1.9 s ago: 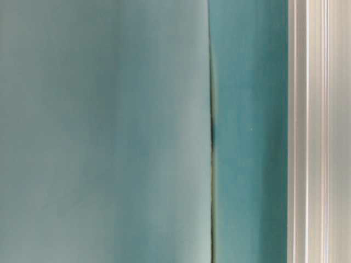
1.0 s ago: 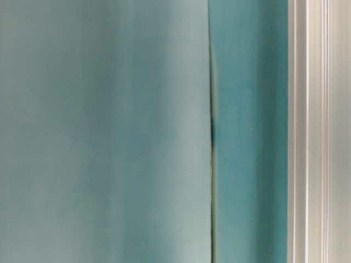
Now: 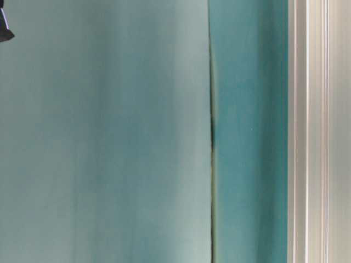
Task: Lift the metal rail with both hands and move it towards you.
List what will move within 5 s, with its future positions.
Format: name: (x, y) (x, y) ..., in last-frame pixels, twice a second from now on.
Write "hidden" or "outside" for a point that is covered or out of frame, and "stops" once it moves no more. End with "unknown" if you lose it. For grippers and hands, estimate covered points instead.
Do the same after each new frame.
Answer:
silver metal rail: (321, 131) (321, 131) (321, 131) (321, 131) (321, 131) (321, 131) (321, 131) (320, 131) (267, 131) (134, 128) (37, 125)

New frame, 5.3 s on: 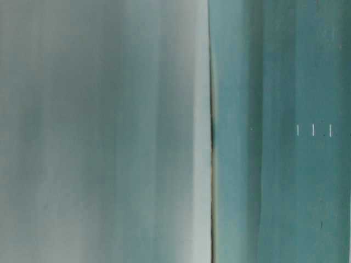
silver metal rail: hidden (2, 130) (79, 131) (190, 131) (237, 131) (283, 131) (304, 132) (309, 132) stops

